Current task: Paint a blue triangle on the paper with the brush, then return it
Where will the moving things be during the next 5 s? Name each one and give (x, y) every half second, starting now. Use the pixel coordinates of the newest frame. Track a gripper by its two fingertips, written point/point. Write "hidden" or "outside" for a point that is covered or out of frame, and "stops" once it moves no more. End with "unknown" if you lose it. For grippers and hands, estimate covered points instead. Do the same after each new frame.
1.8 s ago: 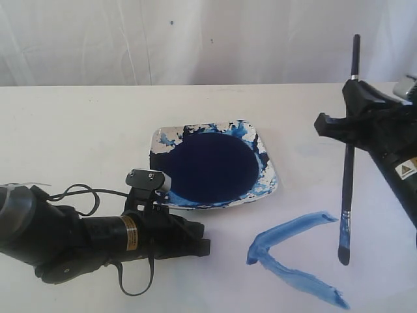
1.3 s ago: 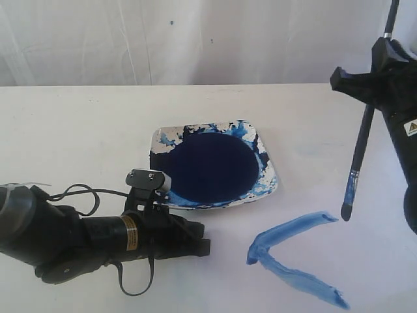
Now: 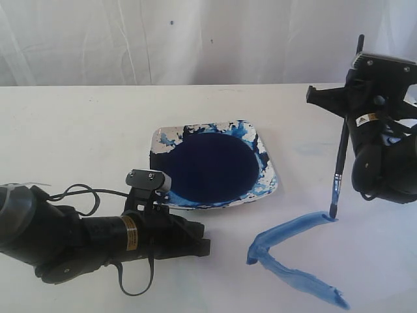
black paintbrush: (346, 127) (341, 138) (335, 148) (334, 166) (330, 181) (319, 192) (316, 194) (323, 184) (319, 166) (325, 147) (326, 162)
robot's right gripper: (350, 73)/(358, 74) (342, 84)/(349, 84) (334, 94)/(341, 94) (328, 109)/(335, 110) (321, 120)/(328, 121) (307, 135)/(313, 136) (303, 136)/(310, 136) (311, 124)/(319, 124) (306, 111)/(313, 111) (321, 88)/(328, 88) (314, 112)/(321, 112)

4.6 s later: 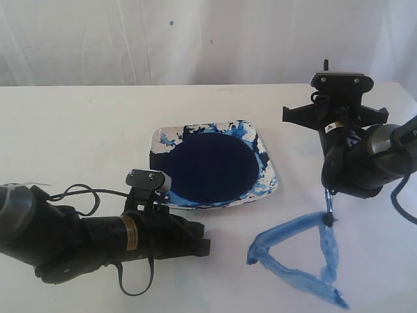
black paintbrush: (327, 143) (325, 167) (323, 178) (323, 199) (318, 208) (316, 200) (329, 165) (349, 129) (349, 104) (311, 93) (287, 108)
robot's right gripper: (320, 94)/(327, 94) (315, 116)/(321, 116) (311, 125)/(317, 125) (307, 146)/(314, 146) (297, 151)/(303, 152) (299, 142)/(305, 142) (316, 110)/(323, 110) (342, 63)/(350, 64) (374, 29)/(381, 33) (332, 40)/(336, 46) (316, 70)/(318, 75)

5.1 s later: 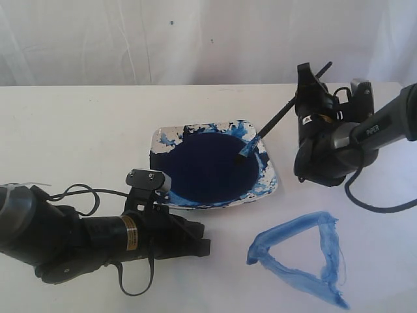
black paintbrush: (283, 112) (267, 127) (259, 133) (255, 137) (255, 138) (255, 138) (254, 141) (253, 144) stops
robot's right gripper: (310, 79)/(311, 84) (286, 94)/(288, 99) (272, 99)/(274, 103) (268, 103)/(271, 107) (269, 103)/(271, 107) (269, 102)/(271, 106) (265, 99)/(275, 112) (261, 100)/(276, 118) (299, 86)/(322, 103) outside outside

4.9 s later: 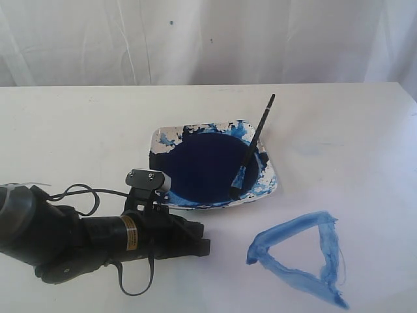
robot's left gripper: (239, 212)/(240, 213) (239, 212)/(240, 212) (239, 212)/(240, 212) (239, 212)/(240, 212) (238, 212)/(240, 212) (238, 212)/(240, 212) (234, 207)/(236, 207) (153, 85)/(156, 86) outside outside outside

